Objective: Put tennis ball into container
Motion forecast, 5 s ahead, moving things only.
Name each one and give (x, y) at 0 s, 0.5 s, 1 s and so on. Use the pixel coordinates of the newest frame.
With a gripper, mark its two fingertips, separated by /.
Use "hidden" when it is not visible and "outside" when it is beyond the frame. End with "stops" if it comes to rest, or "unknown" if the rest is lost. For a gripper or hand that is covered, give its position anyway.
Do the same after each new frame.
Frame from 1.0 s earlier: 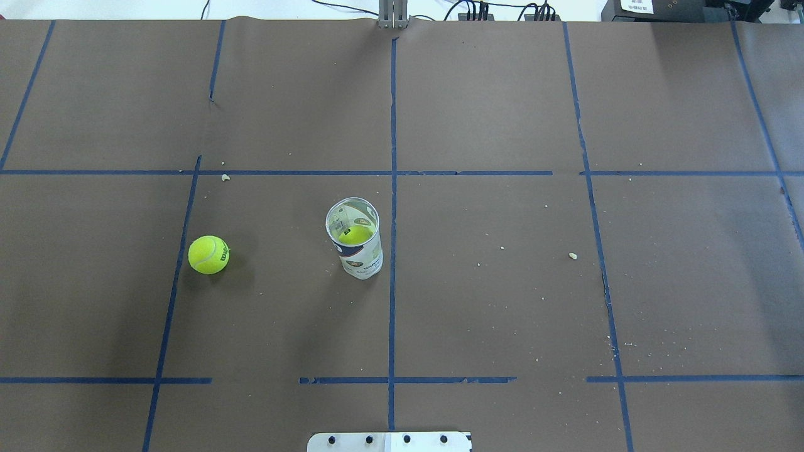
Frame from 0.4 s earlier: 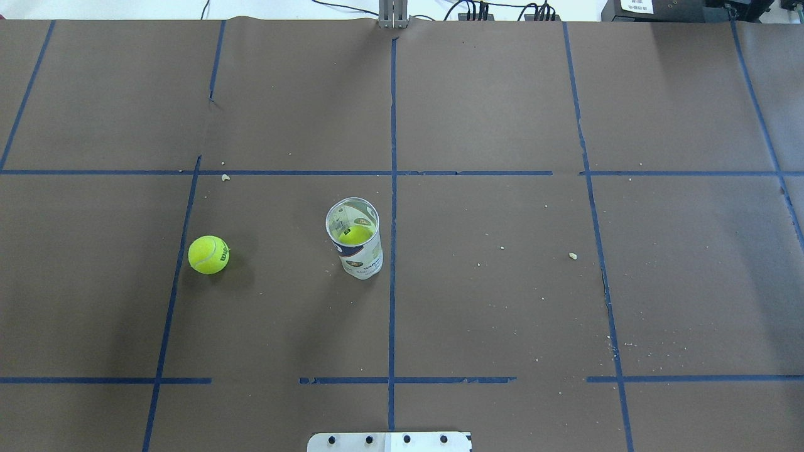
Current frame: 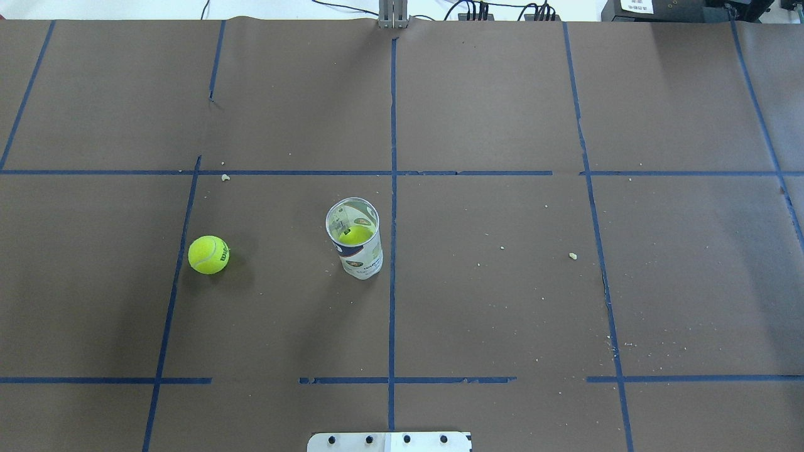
yellow tennis ball: (209, 255) (209, 255) (209, 255) (209, 255) (209, 255) (209, 255) (209, 255) (212, 248) (222, 227) (232, 207) (268, 201)
robot's left gripper: outside outside outside/(36, 147) (86, 193)/(136, 189) (158, 226)/(207, 218) (184, 244)/(230, 237) (188, 255)/(234, 248) (192, 260)/(234, 255) (196, 254)/(229, 250) (213, 216)/(250, 209) (251, 199)/(291, 190)

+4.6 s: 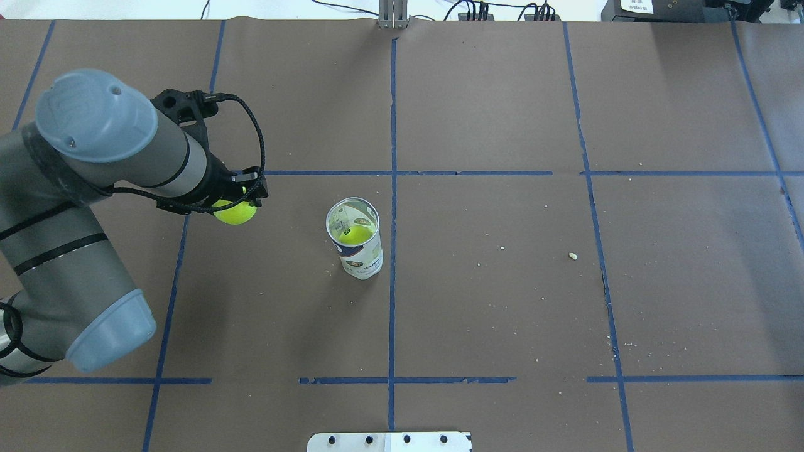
yellow tennis ball: (234, 203) (275, 201) (316, 198) (343, 207) (353, 225) stops
robot's left gripper: (220, 211)/(258, 203) (257, 198)/(297, 187) (303, 202)/(343, 188) (325, 213)/(364, 200) (316, 220)/(375, 202) (272, 193)/(333, 181) (119, 119)/(180, 126) outside outside outside outside

